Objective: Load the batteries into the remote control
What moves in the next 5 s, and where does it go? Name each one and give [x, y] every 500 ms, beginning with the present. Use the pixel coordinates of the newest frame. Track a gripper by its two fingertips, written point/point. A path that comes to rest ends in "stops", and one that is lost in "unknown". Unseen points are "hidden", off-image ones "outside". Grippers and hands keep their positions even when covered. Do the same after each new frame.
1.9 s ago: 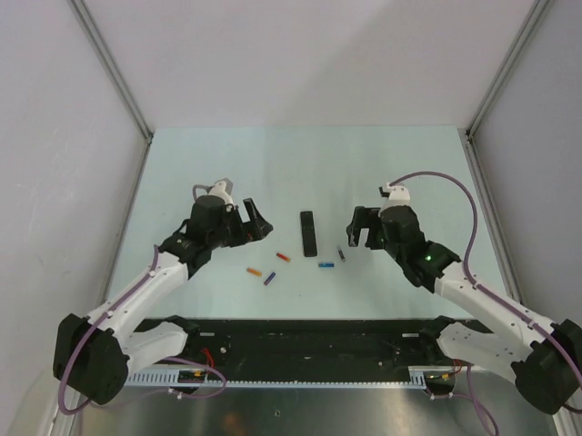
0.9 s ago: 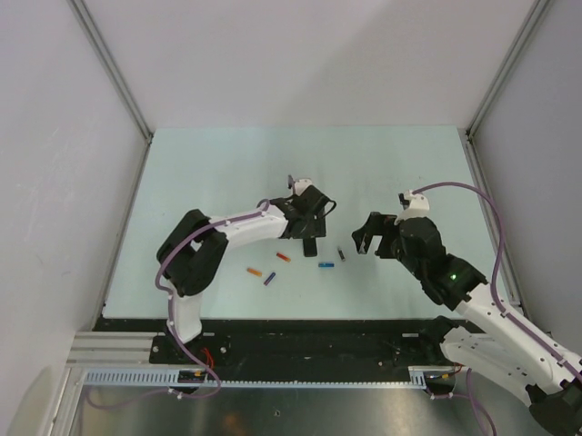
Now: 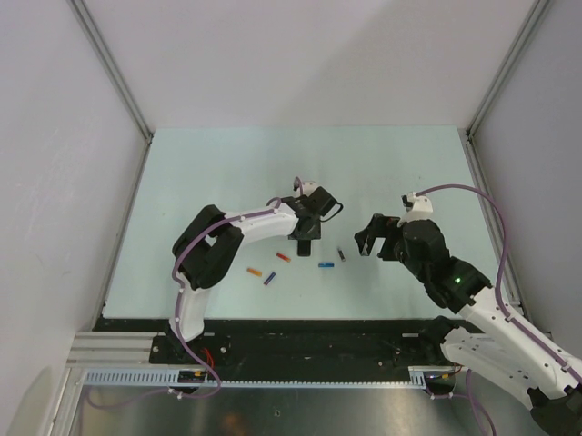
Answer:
black remote control: [305, 233] [303, 233] [297, 211] [296, 206] [295, 202] [296, 203] [297, 203] [298, 205] [305, 214] [311, 222] [306, 224]
black battery cover: hidden hidden [298, 231] [299, 228] [301, 226] [301, 227] [301, 226] [303, 229] [311, 235] [318, 241] [314, 243]
robot's left gripper: [298, 235]/[311, 235] [298, 235]/[309, 235] [296, 214]/[303, 212] [293, 202]/[296, 203] [297, 203]/[298, 206] [299, 205]/[299, 206] [299, 205]/[299, 206] [296, 202]/[297, 206] [288, 204]/[299, 207] [293, 223]/[309, 224] [307, 219]/[316, 219]
robot's right gripper: [357, 235]/[386, 236] [357, 236]/[387, 237] [335, 234]/[359, 232] [308, 233]/[320, 226] [303, 231]/[309, 222] [299, 234]/[304, 227] [296, 231]/[300, 226] [299, 237]/[302, 232] [312, 240]/[322, 235] [317, 251]/[329, 245] [311, 254]/[323, 248]

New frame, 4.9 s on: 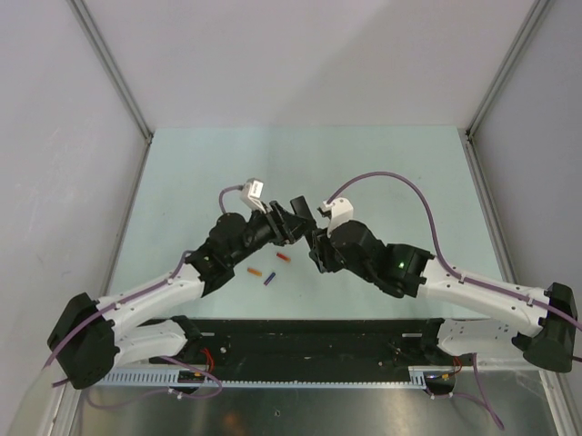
black remote control: [306, 224] [306, 224] [306, 222] [290, 220] [280, 219] [281, 220] [279, 219] [277, 219] [277, 219] [281, 221] [288, 224]
black battery cover: [314, 243] [314, 243] [314, 241] [299, 239] [293, 238] [293, 237] [292, 236] [291, 237] [291, 238] [293, 240] [297, 243]
robot's left gripper: [304, 220]/[314, 220] [311, 221]/[317, 221] [314, 220]/[317, 220] [287, 205]/[288, 205] [284, 211]/[285, 212] [285, 211]/[286, 212] [284, 212]/[286, 213] [282, 212]/[284, 212] [280, 211]/[282, 211] [282, 213]/[284, 213] [299, 222]/[300, 222]
robot's right gripper: [312, 253]/[324, 247] [312, 253]/[324, 247] [310, 253]/[326, 246] [317, 239]/[340, 231] [301, 232]/[316, 234] [290, 228]/[300, 231] [287, 228]/[296, 232] [287, 229]/[294, 233] [284, 229]/[293, 234] [291, 228]/[309, 229] [299, 257]/[325, 248]

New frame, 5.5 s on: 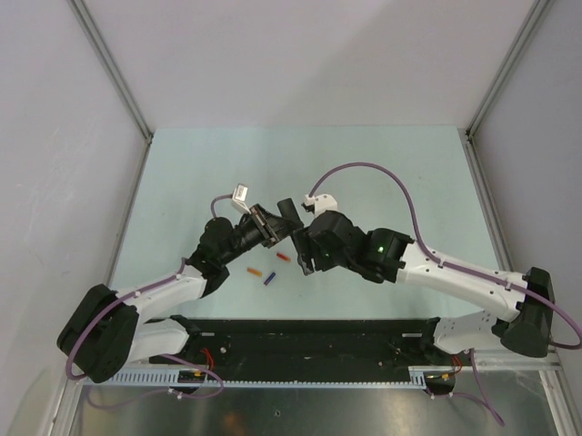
black remote control: [295, 227] [295, 227] [295, 227] [286, 229] [276, 239] [273, 252] [272, 256] stops
black battery cover: [302, 246] [302, 246] [302, 246] hidden hidden hidden hidden hidden [374, 239] stops
robot's left gripper: [301, 223]/[302, 222] [301, 223]/[302, 223] [300, 223]/[301, 222] [298, 221]/[299, 220] [281, 234]/[282, 233] [278, 248]/[279, 247] [278, 249]/[278, 248] [272, 250]/[273, 250] stops
robot's right gripper: [300, 260]/[321, 251] [301, 259]/[316, 253] [302, 259]/[314, 253] [314, 258]/[326, 252] [366, 246]/[378, 245] [371, 247]/[383, 247] [365, 245]/[388, 245] [321, 256]/[344, 254] [315, 262]/[339, 261] [315, 265]/[336, 263] [318, 264]/[334, 262]

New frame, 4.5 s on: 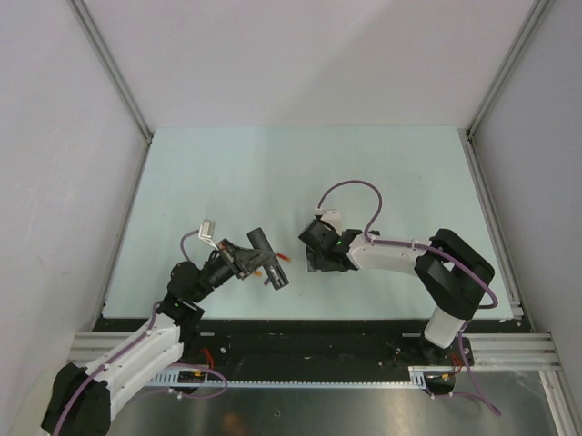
robot's right gripper: [315, 265]/[336, 263] [318, 264]/[334, 262] [318, 265]/[331, 262] [326, 247]/[334, 237] [316, 248]/[321, 237] [314, 250]/[322, 234] [309, 221]/[333, 205] [310, 214]/[332, 220] [297, 218]/[325, 225] [305, 207]/[323, 215] [321, 228]/[331, 234]

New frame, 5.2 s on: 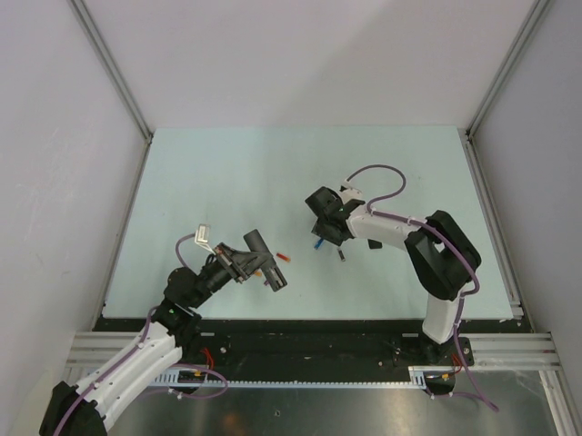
black remote control: [266, 260] [266, 260] [266, 260] [266, 260] [275, 253] [292, 242] [300, 241] [308, 240] [307, 240] [306, 242] [304, 244]
blue battery: [319, 243] [319, 243] [319, 243] [318, 243] [323, 248] [325, 255] hidden hidden hidden hidden hidden
robot's left gripper: [270, 253]/[271, 253] [270, 253]/[271, 253] [270, 253]/[271, 253] [270, 253]/[271, 253] [274, 258]/[274, 257] [296, 237]/[297, 236] [314, 233]/[314, 232] [316, 234]/[316, 232] [315, 234]/[315, 233] [313, 235]/[313, 234] [311, 239]/[312, 238]
robot's right gripper: [320, 232]/[331, 238] [320, 235]/[329, 239] [320, 235]/[326, 238] [322, 237]/[323, 237] [330, 225]/[330, 225] [323, 239]/[324, 239] [310, 243]/[311, 243] [310, 242]/[310, 242] [309, 246]/[310, 245] [309, 252]/[310, 251] [306, 256]/[306, 255]

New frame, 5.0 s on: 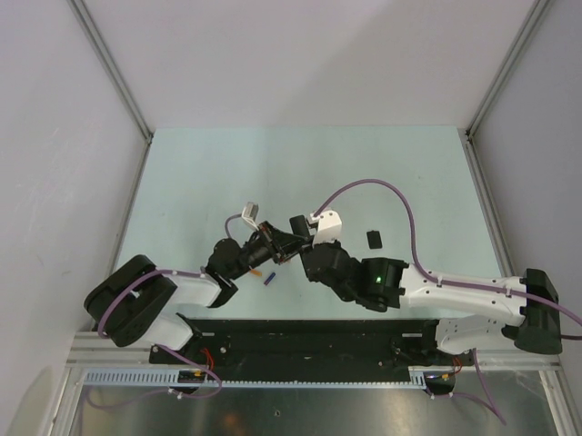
black remote control: [304, 244] [303, 244] [303, 244] [302, 243] [301, 242] [302, 240] [296, 230] stops
blue battery: hidden hidden hidden hidden [307, 260] hidden [305, 247] stops
robot's left gripper: [311, 239]/[311, 238] [310, 239]/[311, 238] [310, 238]/[310, 237] [309, 237]/[309, 236] [308, 235]/[309, 234] [308, 234]/[308, 233] [300, 221]/[300, 221] stops
robot's right gripper: [306, 255]/[306, 255] [306, 256]/[308, 255] [303, 257]/[307, 256] [297, 262]/[309, 258] [291, 257]/[315, 250] [308, 239]/[336, 237] [305, 241]/[328, 251] [296, 244]/[317, 256] [297, 243]/[315, 255] [297, 241]/[315, 253] [298, 241]/[313, 251]

